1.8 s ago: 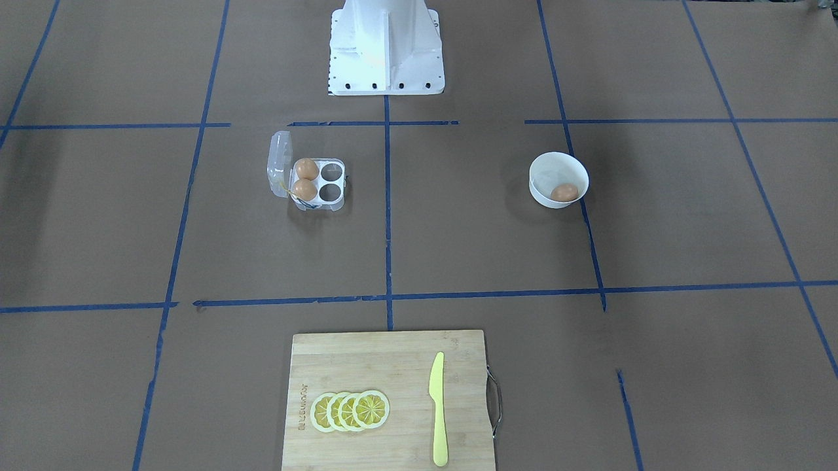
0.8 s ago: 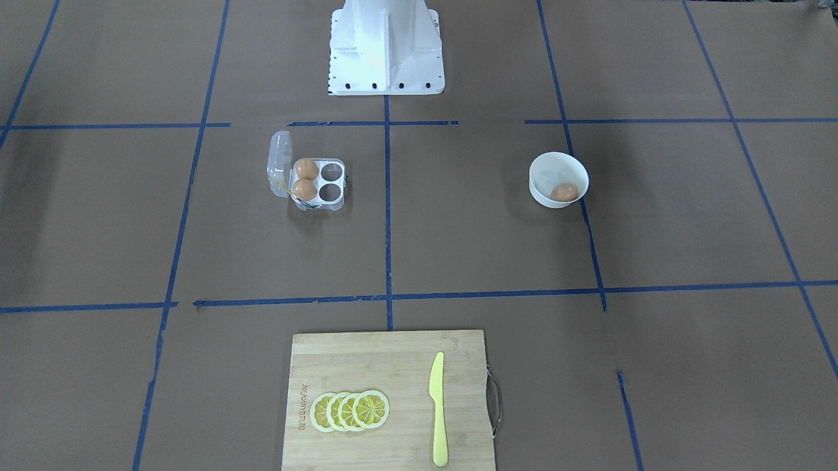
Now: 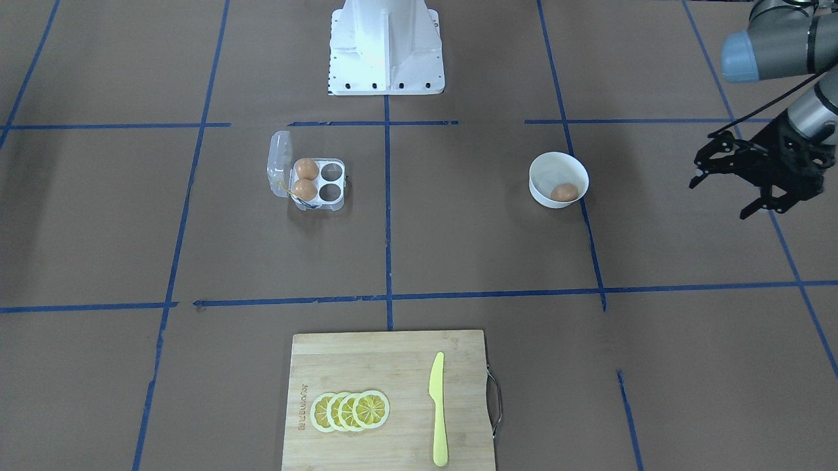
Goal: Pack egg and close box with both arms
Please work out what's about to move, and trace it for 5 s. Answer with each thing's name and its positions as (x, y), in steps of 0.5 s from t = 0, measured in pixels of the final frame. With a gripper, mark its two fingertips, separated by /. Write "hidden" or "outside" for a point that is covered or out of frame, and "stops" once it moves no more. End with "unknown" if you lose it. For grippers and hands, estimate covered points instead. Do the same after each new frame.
robot's left gripper: (705, 208)/(661, 177) (637, 199)/(598, 169) (609, 197)/(575, 170) (594, 193)/(561, 168) (581, 188)/(551, 165) (577, 192)/(549, 170) (576, 193)/(548, 171) (574, 195)/(547, 174) (572, 198)/(547, 178) (569, 195)/(553, 184) (583, 194)/(565, 182)

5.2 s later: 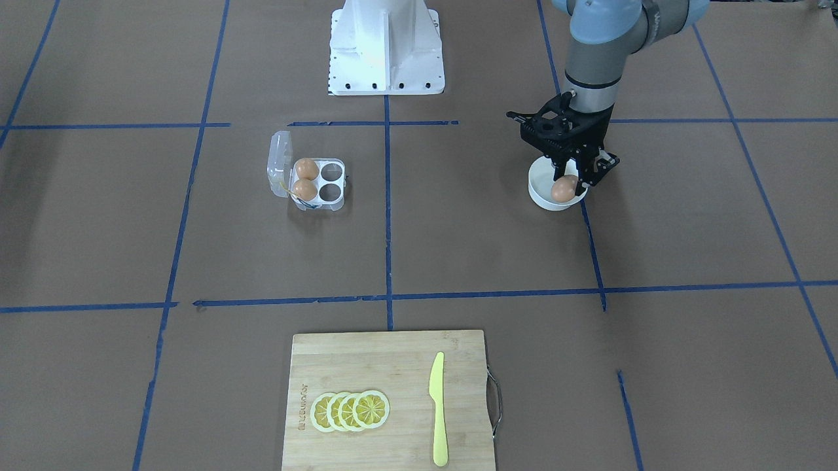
brown egg: (564, 188) (479, 180) (394, 171) (348, 167) (333, 167) stops
robot's left gripper: (578, 193)/(559, 180) (470, 176)/(452, 163) (388, 174)/(373, 159) (358, 175)/(344, 159) (339, 175)/(326, 159) (338, 172)/(324, 157) (345, 174)/(318, 144) (372, 180)/(342, 150) (460, 216)/(419, 190) (572, 239)/(523, 214) (638, 252)/(585, 224)
robot's right gripper: outside outside outside outside outside outside outside outside (19, 226)/outside (166, 210)/(129, 216) (253, 171)/(219, 181)

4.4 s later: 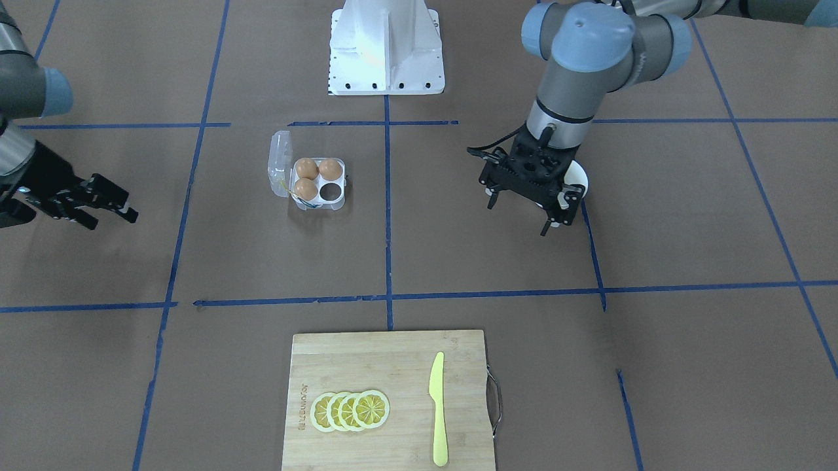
robot's left gripper: (539, 232)/(492, 207) (625, 249)/(574, 222) (651, 256)/(597, 228) (678, 258)/(622, 230) (813, 251)/(751, 221) outside outside outside stops
robot's right gripper: (128, 220)/(89, 226) (231, 178)/(197, 187) (311, 167)/(274, 177) (289, 160)/(249, 167) (158, 196)/(113, 204) outside outside outside outside stops

